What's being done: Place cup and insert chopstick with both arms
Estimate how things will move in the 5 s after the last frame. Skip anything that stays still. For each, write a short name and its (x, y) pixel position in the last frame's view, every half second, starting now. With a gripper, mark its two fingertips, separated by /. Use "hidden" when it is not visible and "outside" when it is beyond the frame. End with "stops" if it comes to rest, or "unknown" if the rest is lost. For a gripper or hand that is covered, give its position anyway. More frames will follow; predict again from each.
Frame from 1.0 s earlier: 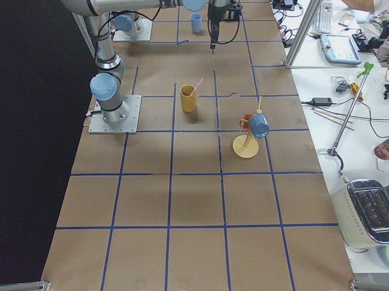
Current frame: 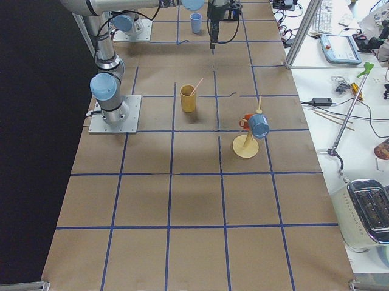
light blue cup: (196, 23) (196, 23) (196, 23) (196, 23) hidden hidden hidden hidden (217, 53) (216, 56) (215, 58)
pink chopstick: (193, 92) (193, 92) (193, 92) (193, 92) (193, 92) (193, 92) (193, 92) (196, 84) (197, 75) (197, 67) (196, 59)
left gripper: (212, 49)/(213, 47) (211, 51)/(212, 49) (208, 60)/(209, 58) (205, 69)/(206, 67) (203, 75)/(204, 73) (202, 79)/(202, 77) (200, 83)/(200, 81) (204, 72)/(204, 71) (208, 61)/(208, 60) (209, 54)/(209, 52) (210, 46)/(210, 44)
right gripper: outside outside outside (197, 17)/(195, 15) (198, 18)/(197, 16) (201, 20)/(199, 18) (203, 22)/(202, 20) (212, 36)/(210, 34) (219, 49)/(217, 47) (218, 53)/(216, 50) (218, 56)/(216, 53)

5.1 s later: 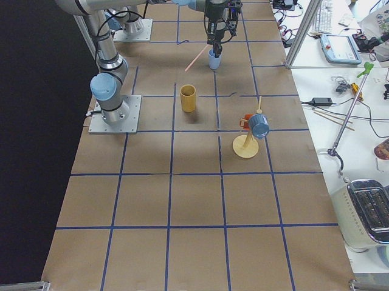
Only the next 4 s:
pink chopstick: (196, 58) (204, 54) (211, 51) (218, 45) (226, 37) (224, 41) (222, 48) (221, 52) (221, 52)
left gripper: (210, 44)/(210, 43) (216, 41)/(217, 40) (223, 38)/(223, 36) (229, 32)/(230, 30) (235, 24)/(236, 23) (234, 29)/(234, 28) (232, 38)/(232, 36) (230, 40)/(230, 38) (228, 38)/(229, 35)

